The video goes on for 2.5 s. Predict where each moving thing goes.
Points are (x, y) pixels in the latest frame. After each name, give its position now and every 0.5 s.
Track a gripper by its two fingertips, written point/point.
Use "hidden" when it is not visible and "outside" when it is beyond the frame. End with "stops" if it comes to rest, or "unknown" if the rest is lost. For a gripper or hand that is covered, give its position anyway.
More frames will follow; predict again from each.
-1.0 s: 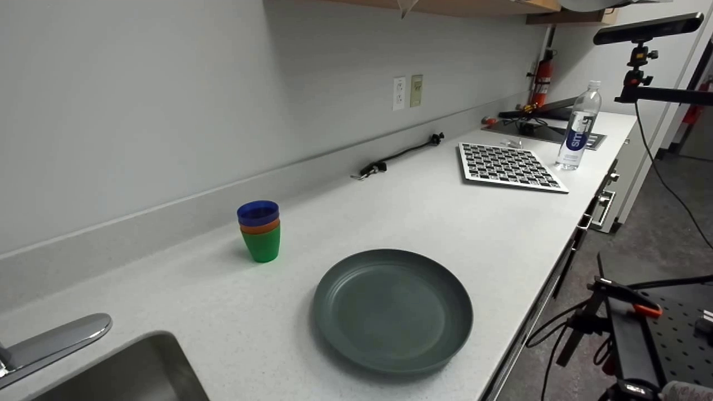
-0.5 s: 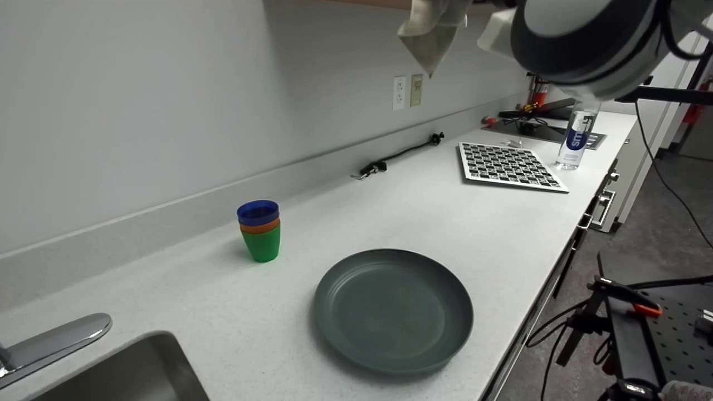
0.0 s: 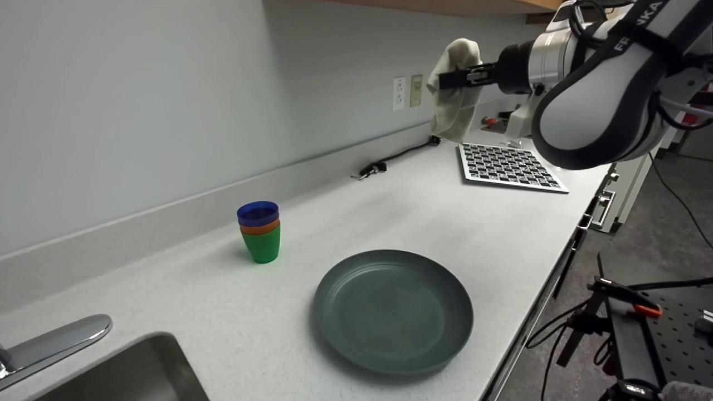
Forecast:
cream cloth: (456, 89) (431, 156) (432, 195) (442, 219) stops
gripper: (446, 80)/(446, 80) (420, 152)/(420, 152) (425, 186)/(423, 187) (468, 198)/(453, 204) (485, 185)/(459, 198) (483, 140)/(456, 151)

